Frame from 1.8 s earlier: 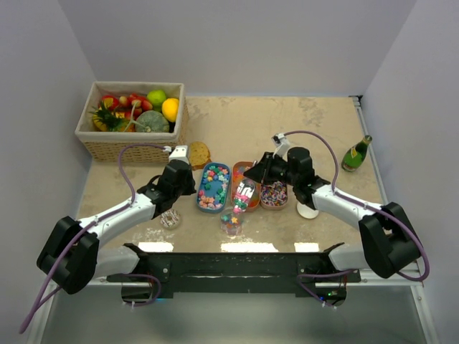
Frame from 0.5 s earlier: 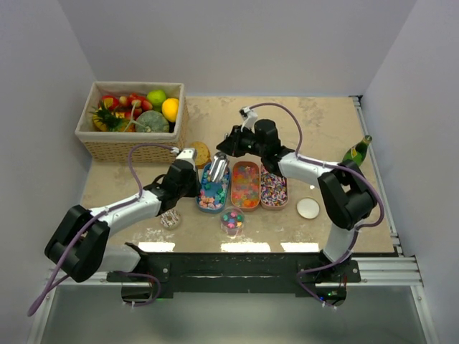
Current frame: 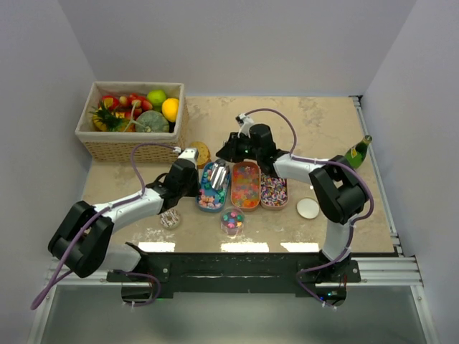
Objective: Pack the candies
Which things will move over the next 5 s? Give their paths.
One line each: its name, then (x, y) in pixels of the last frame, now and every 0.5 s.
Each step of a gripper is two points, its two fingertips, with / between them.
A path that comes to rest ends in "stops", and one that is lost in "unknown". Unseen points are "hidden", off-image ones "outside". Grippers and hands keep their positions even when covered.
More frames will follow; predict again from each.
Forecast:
metal scoop: (220, 170) (214, 178) (213, 182) (214, 182) (214, 184) (215, 185) (216, 185) (217, 184) (220, 184) (227, 186) (237, 192)
robot's right gripper: (218, 154)/(219, 153) (212, 163)/(213, 163) (211, 170)/(212, 170) (213, 170)/(215, 170) (214, 171)/(215, 172) (217, 171)/(218, 171) (220, 170)/(221, 171) (221, 169)/(222, 169) (224, 167)/(224, 168) (233, 169)/(234, 170) (243, 173)/(244, 174)

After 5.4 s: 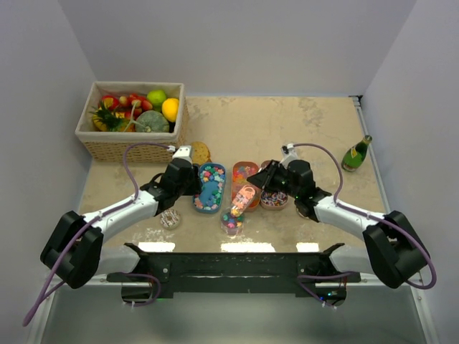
metal scoop: (245, 196) (250, 191) (254, 186) (268, 174) (284, 166) (289, 171) (287, 173) (285, 174) (284, 175) (279, 181) (276, 191)
pink tray of swirl lollipops: (273, 185) (273, 185) (273, 185) (273, 185) (273, 185) (273, 185) (273, 185) (273, 185) (273, 185) (273, 188) (270, 197)
robot's left gripper: (190, 184)/(201, 184) (190, 183)/(202, 183) (191, 182)/(202, 182) (211, 172)/(222, 174) (244, 168)/(255, 172) (250, 173)/(261, 178) (252, 178)/(261, 182) (254, 179)/(261, 182) (257, 179)/(261, 181) stops
robot's right gripper: (249, 178)/(250, 179) (244, 178)/(246, 178) (250, 172)/(252, 172) (287, 147)/(289, 148) (294, 148)/(296, 149) (296, 152)/(298, 153) (291, 152)/(293, 152) (292, 152)/(294, 152) (288, 154)/(290, 154) (282, 157)/(284, 157) (273, 168)/(275, 169)

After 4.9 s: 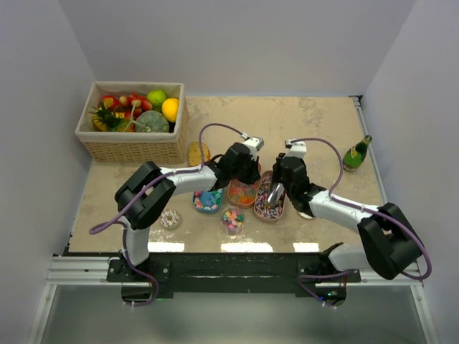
metal scoop: (276, 190) (275, 195) (278, 192) (280, 191) (280, 191) (278, 186) (277, 182) (275, 179) (272, 175) stops
robot's left gripper: (259, 178)/(260, 178) (259, 177)/(260, 177) (250, 181)/(259, 184) (251, 181)/(261, 185) (256, 184)/(262, 187) (258, 183)/(258, 183) (255, 180)/(255, 180) stops
robot's right gripper: (274, 166)/(276, 166) (275, 170)/(277, 170) (281, 165)/(283, 165) (282, 166)/(285, 167) (284, 166)/(286, 166) (283, 160)/(285, 160) (287, 154)/(289, 155) (289, 146)/(291, 146) (278, 149)/(280, 150) stops

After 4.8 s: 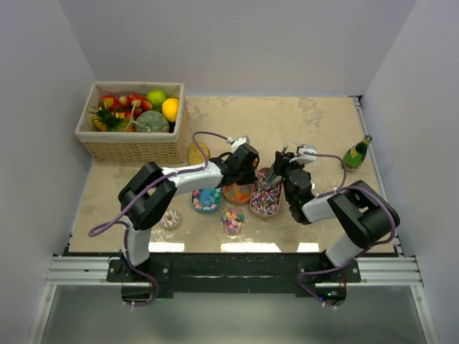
metal scoop: (273, 175) (273, 176) (272, 176) (270, 175) (266, 174) (261, 177) (260, 178) (260, 180) stops
robot's right gripper: (276, 152)/(278, 153) (280, 153)/(282, 154) (274, 153)/(276, 153) (272, 153)/(274, 154) (266, 151)/(268, 151) (260, 156)/(261, 156) (257, 157)/(259, 157) (258, 159)/(260, 160) (259, 166)/(261, 166) stops

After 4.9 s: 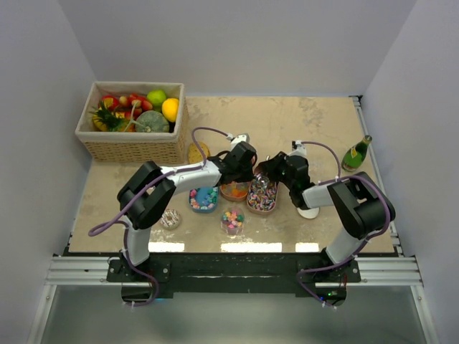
metal scoop: (262, 182) (262, 182) (264, 181) (268, 178) (270, 174) (269, 176) (270, 176) (271, 178) (273, 180) (275, 183) (270, 192)
robot's left gripper: (252, 177)/(252, 177) (253, 177)/(253, 177) (253, 177)/(253, 177) (254, 177)/(254, 177) (254, 177)/(254, 177) (254, 178)/(254, 178) (254, 178)/(254, 178) (254, 178)/(254, 178) (253, 179)/(256, 178) (246, 182)/(257, 183) (240, 172)/(253, 172)
robot's right gripper: (261, 164)/(263, 165) (263, 163)/(264, 164) (265, 163)/(267, 164) (271, 154)/(273, 154) (270, 153)/(271, 153) (270, 157)/(272, 158) (274, 157)/(275, 158) (279, 154)/(281, 155) (283, 154)/(284, 155) (282, 160)/(284, 161) (274, 169)/(275, 170)

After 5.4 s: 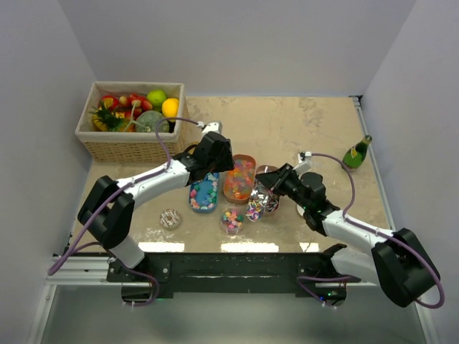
metal scoop: (258, 199) (243, 199) (238, 201) (234, 203) (234, 203) (240, 197) (246, 191) (272, 179) stops
robot's left gripper: (219, 164)/(234, 163) (209, 164)/(223, 162) (206, 165)/(220, 163) (206, 165)/(220, 163) (205, 166)/(219, 164) (205, 166)/(219, 164) (205, 166)/(219, 164) (217, 170)/(231, 170) (238, 178)/(251, 180) (244, 182)/(254, 184) (247, 184)/(254, 185)
robot's right gripper: (257, 175)/(258, 176) (242, 172)/(244, 173) (237, 177)/(239, 177) (231, 177)/(233, 176) (231, 179)/(233, 178) (236, 173)/(239, 172) (245, 166)/(247, 165) (281, 150)/(283, 150) (275, 154)/(278, 155) (273, 154)/(275, 154) (279, 153)/(281, 154)

